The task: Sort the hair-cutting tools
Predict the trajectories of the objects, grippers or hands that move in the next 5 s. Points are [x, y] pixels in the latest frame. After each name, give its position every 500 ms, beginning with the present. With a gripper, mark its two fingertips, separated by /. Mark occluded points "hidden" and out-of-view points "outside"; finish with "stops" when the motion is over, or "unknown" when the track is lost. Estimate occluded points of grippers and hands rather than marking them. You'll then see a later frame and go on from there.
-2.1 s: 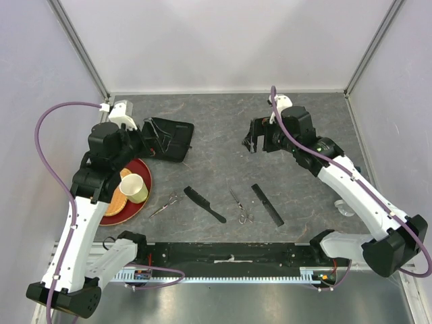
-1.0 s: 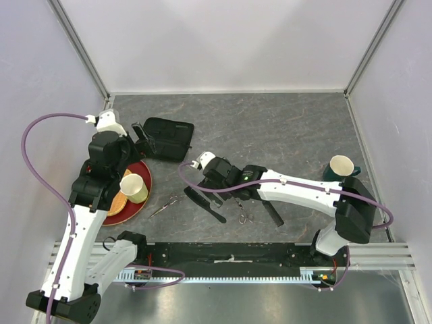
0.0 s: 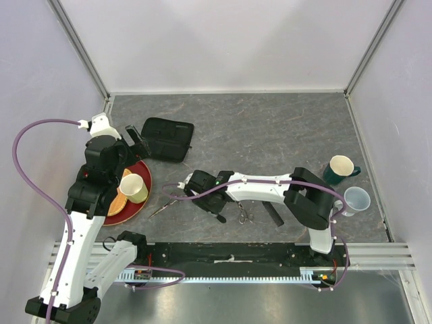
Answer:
robot's right gripper: [214, 213]/[219, 204] [213, 214]/[217, 208] [213, 214]/[217, 208] [210, 215]/[216, 207] [210, 218]/[216, 211] [213, 216]/[213, 216] [215, 212]/[215, 212] [217, 205]/[220, 202] [216, 212]/[221, 205] [215, 211]/[218, 207] [216, 211]/[218, 208]

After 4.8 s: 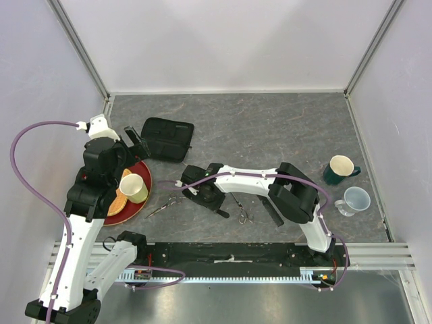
black comb with handle: [205, 202] [205, 202] [211, 198] [221, 187] [231, 174] [231, 169] [221, 166] [208, 160] [185, 156] [159, 156] [156, 157]
robot's left gripper: [119, 150]/[144, 140] [119, 150]/[143, 140] [119, 150]/[143, 140] [121, 150]/[145, 141] [158, 152]/[177, 146] [207, 155]/[219, 157] [221, 158]/[228, 159] [227, 156]/[227, 156] [184, 144]/[184, 144] [152, 148]/[152, 148] [150, 148]/[150, 148]
robot's right gripper: [215, 212]/[218, 207] [217, 210]/[218, 209] [222, 209]/[223, 208] [227, 198]/[228, 197] [238, 184]/[240, 183] [236, 181]/[238, 180] [232, 183]/[233, 182] [227, 184]/[237, 177] [219, 162]/[235, 157] [192, 156]/[207, 159] [181, 151]/[192, 157]

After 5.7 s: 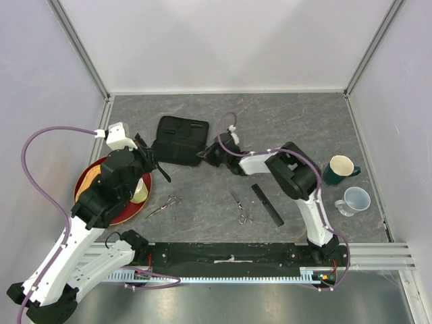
black comb with handle: [153, 158] [165, 158] [176, 157] [183, 147] [200, 135] [202, 133] [206, 134] [205, 135] [200, 134] [197, 134] [196, 145]
black zippered tool case: [180, 141] [208, 152] [218, 162] [219, 165] stops
robot's left gripper: [152, 148]/[152, 148] [163, 149]/[163, 149] [178, 148]/[178, 148] [184, 139]/[184, 139] [201, 122]/[201, 122] [203, 122]/[203, 122] [210, 123]/[210, 123] [205, 124]/[205, 124] [200, 121]/[200, 121] [198, 124]/[198, 124] [175, 131]/[187, 135]
robot's right gripper: [201, 155]/[201, 155] [239, 158]/[239, 158] [243, 176]/[246, 177] [245, 154]/[261, 156] [219, 159]/[224, 151] [237, 144]/[243, 136] [224, 151]/[228, 144] [227, 151]/[227, 147] [221, 156]/[221, 154] [220, 155]/[220, 155] [215, 153]/[215, 153]

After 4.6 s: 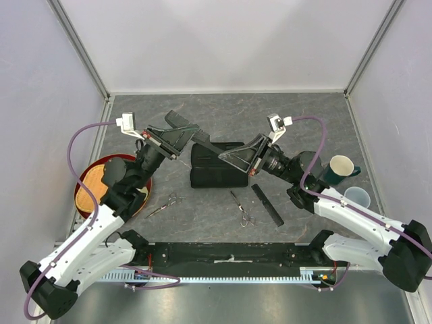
black comb with handle: [196, 134] [196, 152] [197, 173] [197, 188] [197, 188] [202, 175] [205, 176] [205, 181] [204, 182] [207, 182] [211, 182]
robot's left gripper: [196, 124]/[197, 124] [159, 138]/[172, 146] [169, 166]/[182, 179] [187, 182]/[191, 191] [191, 188]/[191, 188] [184, 177]/[184, 177] [193, 173]/[193, 173] [192, 181]/[192, 181] [192, 184]/[192, 184] [192, 190]/[192, 190] [194, 189]/[194, 189]
robot's right gripper: [219, 154]/[219, 154] [215, 156]/[215, 156] [231, 185]/[231, 185] [230, 190]/[230, 190] [229, 193]/[228, 186] [231, 170]/[245, 164] [234, 176]/[234, 176] [240, 176]/[240, 176] [241, 171]/[241, 171] stops

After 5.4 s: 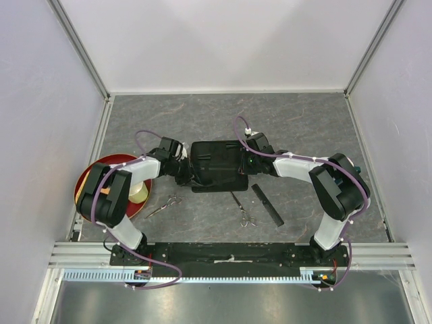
robot's left gripper: [201, 185]/[201, 185] [205, 185]/[205, 185] [207, 185]/[207, 185] [209, 187]/[214, 185] [201, 185]/[214, 181] [176, 184]/[195, 180] [171, 173]/[192, 168] [174, 170]/[193, 166] [181, 173]/[198, 171] stops
robot's right gripper: [240, 172]/[240, 172] [240, 172]/[240, 172] [240, 172]/[240, 172] [240, 172]/[240, 172] [240, 171]/[240, 171] [241, 171]/[241, 171] [244, 170]/[252, 169] [262, 185]/[282, 182] [265, 202]/[283, 201] [266, 210]/[280, 209] [270, 207]/[277, 208]

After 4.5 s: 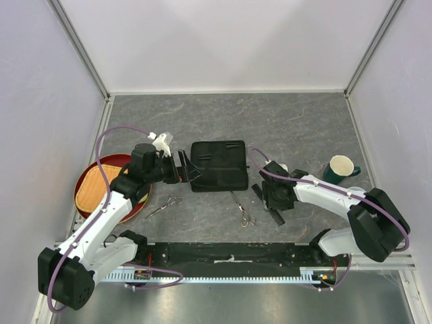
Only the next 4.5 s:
robot's right gripper: [267, 210]/[280, 209] [269, 207]/[276, 208] [262, 203]/[275, 204] [262, 207]/[273, 207] [264, 207]/[271, 206] [266, 206]/[271, 206] [264, 205]/[274, 204] [263, 211]/[275, 209] [264, 211]/[271, 210] [265, 210]/[271, 209]

